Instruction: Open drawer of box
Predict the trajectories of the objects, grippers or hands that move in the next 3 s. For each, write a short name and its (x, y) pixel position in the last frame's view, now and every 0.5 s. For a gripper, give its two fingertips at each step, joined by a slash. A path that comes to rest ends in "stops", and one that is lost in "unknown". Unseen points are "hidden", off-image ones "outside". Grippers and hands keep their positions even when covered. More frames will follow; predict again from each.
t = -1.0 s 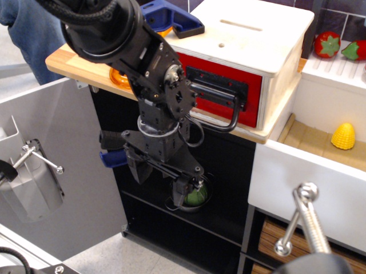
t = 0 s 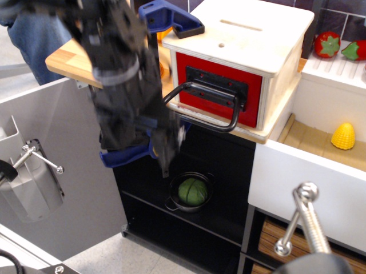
wooden drawer with red front and black handle: (235, 68) (235, 68) (235, 68) (235, 69) (233, 71) (213, 99) (205, 110)
black robot gripper: (123, 154)/(165, 171) (142, 110)/(185, 118) (169, 110)/(212, 117) (179, 117)/(221, 128) (174, 129)/(214, 143) (146, 165)/(187, 184) (127, 215)/(165, 238)

